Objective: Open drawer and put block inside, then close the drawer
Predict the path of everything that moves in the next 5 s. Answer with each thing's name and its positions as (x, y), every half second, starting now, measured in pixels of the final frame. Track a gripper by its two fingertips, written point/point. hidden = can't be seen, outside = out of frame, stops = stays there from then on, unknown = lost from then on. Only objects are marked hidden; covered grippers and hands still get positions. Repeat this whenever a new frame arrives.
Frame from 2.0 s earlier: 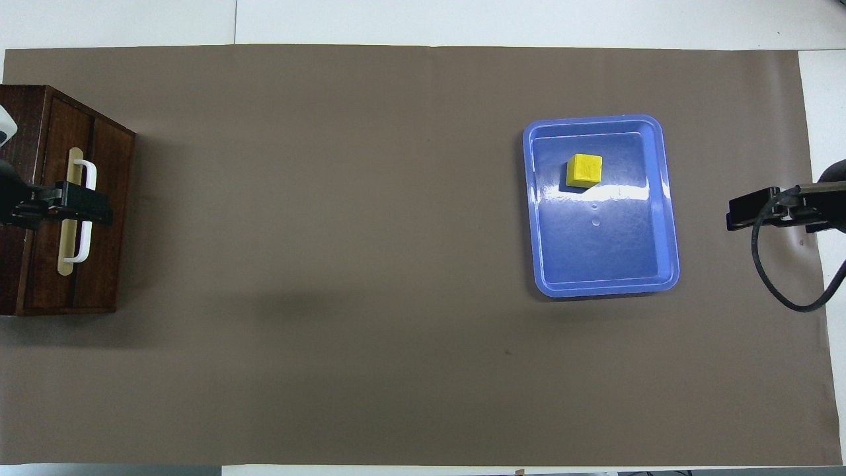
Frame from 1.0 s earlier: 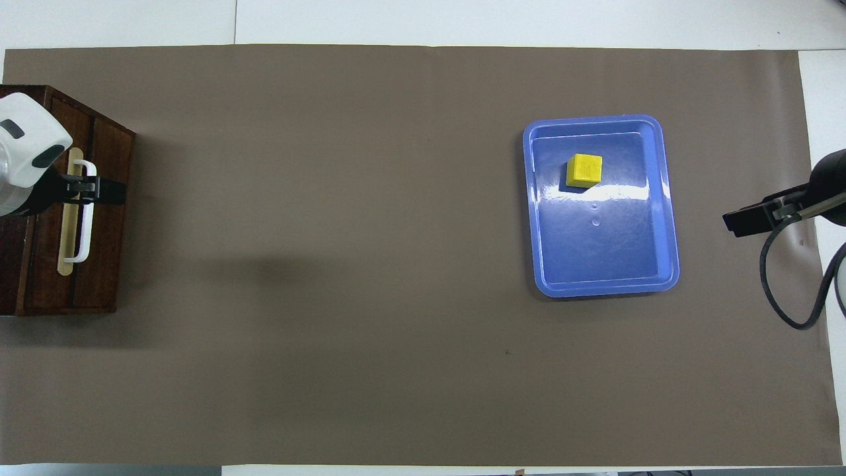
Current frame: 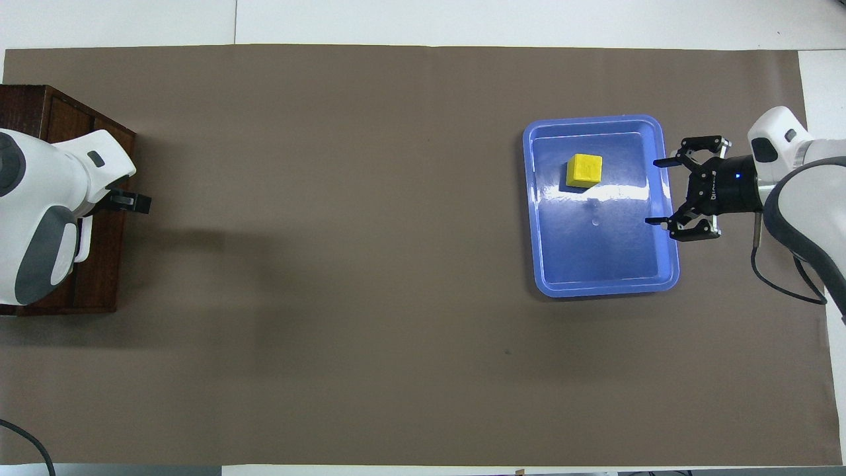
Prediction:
yellow block: (584, 171) (584, 171) (584, 171) (584, 171) (584, 171) (584, 171) (584, 171) (582, 171) (572, 168) (537, 156) (448, 166)
wooden drawer with white handle: (42, 206) (42, 206) (74, 206) (98, 208) stops
robot's left gripper: (133, 202)/(72, 191) (145, 200)/(86, 190) (198, 193)/(141, 189) (232, 194)/(177, 193) (225, 182)/(166, 187) (219, 158)/(169, 194) (242, 150)/(219, 207) (256, 150)/(242, 206) (274, 156)/(267, 212) (276, 158)/(278, 214) (303, 160)/(310, 217)
robot's right gripper: (654, 165)/(647, 218) (628, 154)/(624, 203) (613, 140)/(609, 187) (604, 140)/(602, 187) (602, 145)/(598, 191) (596, 150)/(593, 195) (595, 152)/(592, 198) (589, 161)/(587, 191) (580, 155)/(578, 182) (549, 138)/(549, 168) (446, 150)/(446, 182)

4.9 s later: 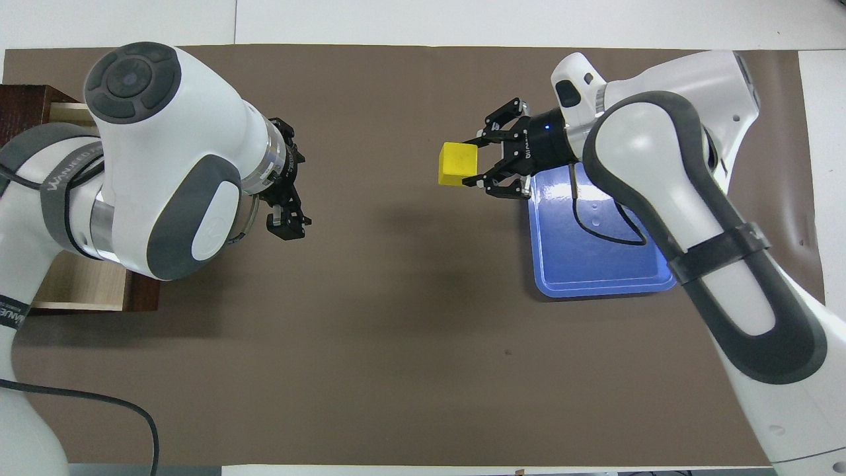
yellow block: (457, 164) (402, 177) (366, 188) (365, 188) (362, 192) (360, 195) (361, 199) (287, 179) (112, 178) (95, 196) (100, 214)
robot's left gripper: (297, 161)/(303, 218) (302, 156)/(311, 213) (331, 167)/(343, 224) (343, 165)/(354, 222) (347, 170)/(357, 225) (347, 178)/(352, 213) (348, 184)/(353, 216) (280, 162)/(285, 198) (100, 154)/(97, 192) (57, 174)/(53, 209) (88, 195)/(83, 227)
robot's right gripper: (462, 148)/(462, 180) (397, 163)/(398, 196) (368, 172)/(368, 206) (372, 171)/(372, 204) (367, 174)/(367, 208) (366, 178)/(366, 212) (373, 161)/(370, 212) (381, 153)/(377, 210) (474, 124)/(459, 180) (599, 106)/(576, 158) (723, 127)/(683, 169)

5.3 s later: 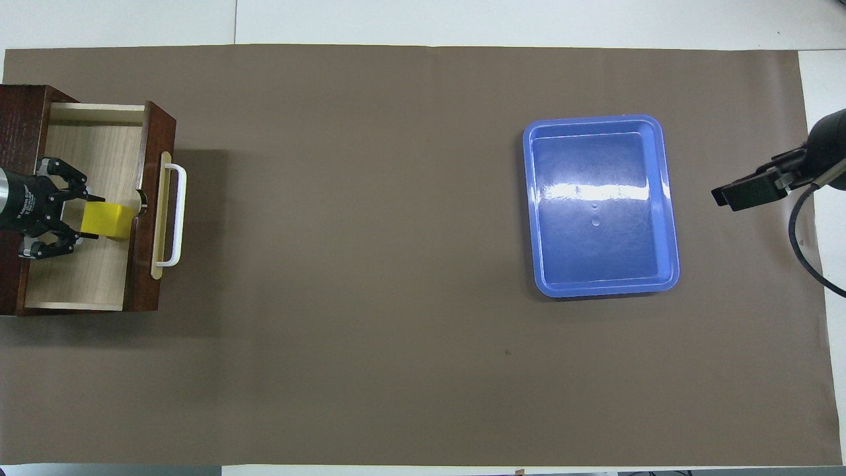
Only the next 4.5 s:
wooden drawer with white handle: (99, 208) (99, 208) (99, 208) (89, 207) (59, 206) (43, 206) stops
robot's left gripper: (95, 199)/(89, 231) (70, 163)/(60, 224) (175, 173)/(167, 230) (149, 179)/(144, 233) (87, 178)/(86, 232) (54, 182)/(52, 237) (56, 174)/(30, 229) (81, 214)/(22, 254) (97, 222)/(32, 246) (102, 225)/(36, 242)
robot's right gripper: (781, 168)/(723, 197) (844, 236)/(764, 236) (816, 221)/(744, 219) (798, 217)/(729, 213) (809, 224)/(739, 221) (799, 222)/(731, 218) (807, 214)/(737, 211) stops

